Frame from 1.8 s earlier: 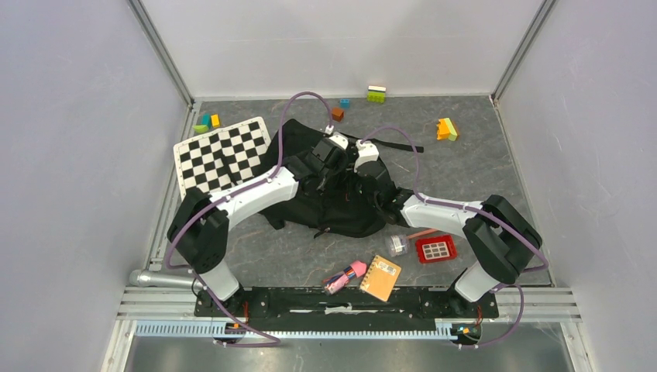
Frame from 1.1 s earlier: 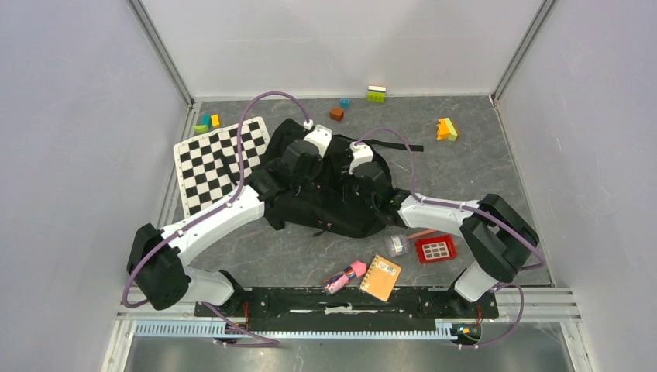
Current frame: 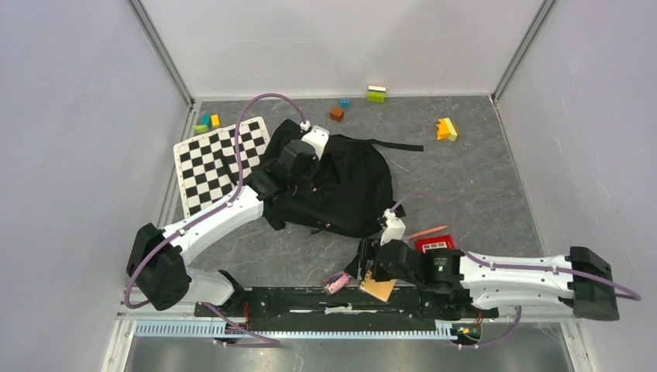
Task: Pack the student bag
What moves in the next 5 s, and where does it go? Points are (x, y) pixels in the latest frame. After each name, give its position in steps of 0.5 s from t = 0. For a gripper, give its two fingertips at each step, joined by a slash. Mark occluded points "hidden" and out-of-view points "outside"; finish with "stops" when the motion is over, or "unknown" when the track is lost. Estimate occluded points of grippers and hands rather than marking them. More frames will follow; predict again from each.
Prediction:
pink-capped marker tube: (345, 277) (345, 277) (335, 264) (327, 257) (323, 253) (321, 249) (320, 243) (327, 221) (333, 200) (334, 184) (322, 180)
right gripper: (361, 283)/(349, 269) (344, 284)/(336, 273) (328, 273)/(326, 260) (316, 266)/(317, 252) (314, 261)/(315, 247) (317, 257)/(319, 243) (321, 251)/(323, 237) (327, 230)/(331, 217) (334, 209)/(339, 197) (334, 193)/(341, 183) (322, 187)/(331, 180)

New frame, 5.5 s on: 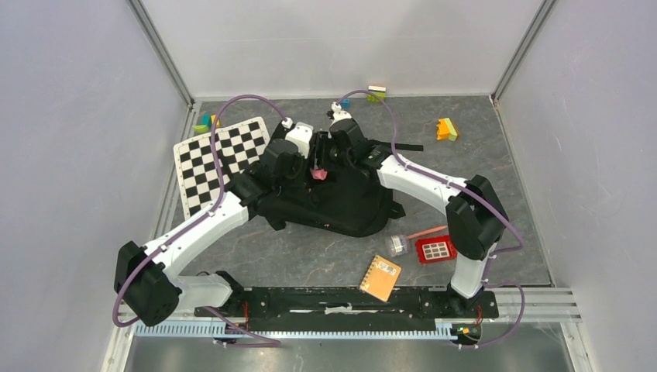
small clear plastic jar: (396, 245) (396, 245) (396, 245) (396, 245) (396, 245) (396, 245) (396, 245) (393, 237) (383, 215) (349, 186) (321, 171)
right gripper: (313, 173)/(321, 168) (306, 176)/(313, 170) (307, 182)/(313, 172) (321, 192)/(318, 174) (356, 214)/(351, 190) (383, 242)/(378, 221) (394, 253)/(389, 235) (393, 248)/(387, 230) (385, 229)/(379, 208) (352, 201)/(348, 180) (324, 186)/(322, 166)

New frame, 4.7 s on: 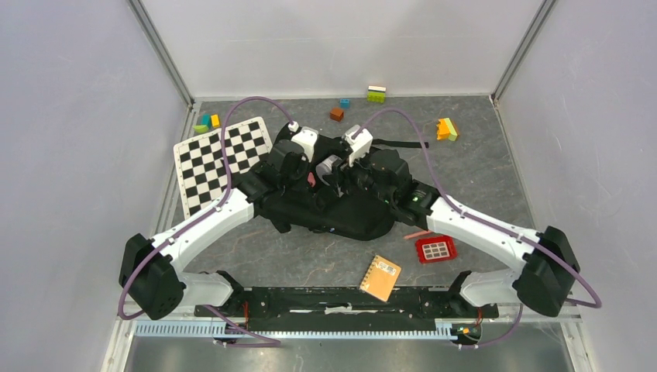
small clear plastic jar: (328, 171) (320, 169) (318, 168) hidden (317, 163) stops
orange spiral notebook: (381, 277) (381, 277) (381, 277) (381, 277) (381, 277) (381, 277) (381, 277) (381, 277) (377, 280) (368, 285) (365, 286)
right gripper: (333, 185)/(330, 164) (322, 184)/(320, 164) (318, 182)/(316, 163) (318, 188)/(315, 167) (334, 203)/(329, 180) (366, 221)/(362, 198) (386, 245)/(387, 222) (386, 264)/(388, 242) (379, 273)/(378, 255) (361, 278)/(359, 260) (352, 283)/(348, 265)

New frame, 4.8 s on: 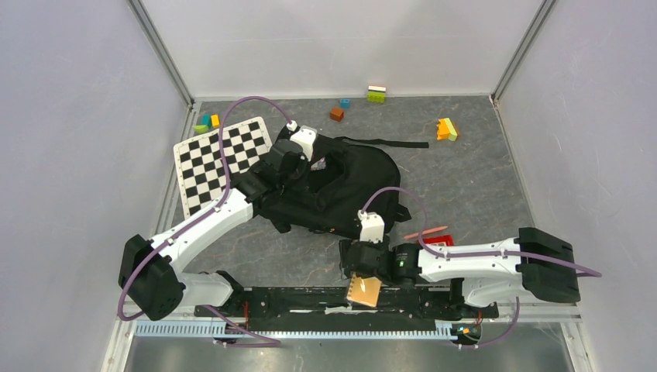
orange spiral notebook: (365, 286) (364, 286) (362, 284) (360, 284) (358, 284) (360, 284) (361, 280) (348, 214) (327, 166) stops
right gripper: (350, 278)/(345, 261) (356, 294)/(355, 273) (352, 289)/(351, 272) (348, 288)/(346, 274) (343, 293)/(341, 280) (344, 294)/(347, 283) (348, 288)/(349, 281) (336, 223)/(337, 215) (317, 184)/(319, 175) stops

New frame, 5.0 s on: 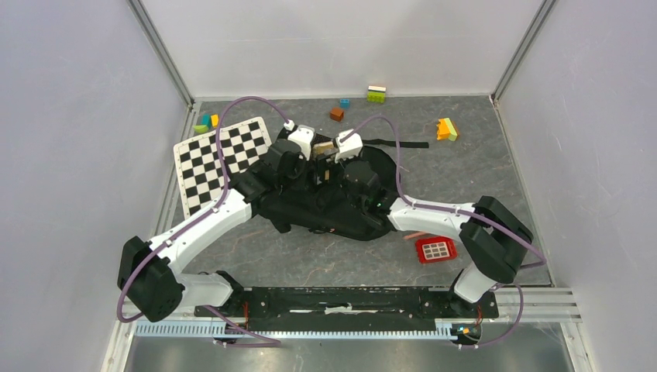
orange spiral notebook: (325, 161) (321, 170) stops
red toy calculator: (435, 249) (435, 249) (435, 249) (435, 249) (435, 249) (435, 249) (437, 249) (444, 251) (452, 253) stops
left gripper: (301, 180)/(305, 178) (295, 176)/(299, 174) (289, 174)/(293, 171) (287, 174)/(292, 171) (294, 176)/(298, 173) stops
right gripper: (317, 184)/(319, 173) (319, 194)/(313, 177) (315, 200)/(304, 180) (316, 201)/(304, 179) (345, 197)/(339, 173) (377, 225)/(377, 205) (396, 242)/(396, 223) (399, 243)/(396, 224) (401, 240)/(395, 223) stops

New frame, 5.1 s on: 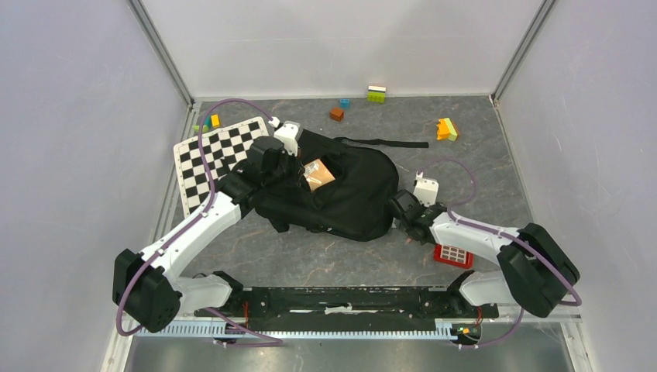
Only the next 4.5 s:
orange-pink pen: (423, 232) hidden hidden hidden (338, 187) (318, 183) (310, 169) hidden hidden hidden
left gripper: (298, 175)/(302, 172) (298, 175)/(302, 172) (298, 175)/(302, 172) (298, 175)/(302, 172) (297, 175)/(302, 172) (296, 175)/(300, 172) (295, 175)/(299, 172) (293, 175)/(298, 171) (284, 175)/(290, 164) (271, 176)/(280, 160)
right gripper: (407, 238)/(395, 225) (410, 238)/(402, 229) (414, 237)/(410, 231) (378, 212)/(378, 208) (340, 192)/(343, 188) (321, 187)/(324, 183) (314, 173)/(319, 168) (310, 175)/(315, 167) (322, 181)/(321, 168) (331, 189)/(325, 170)

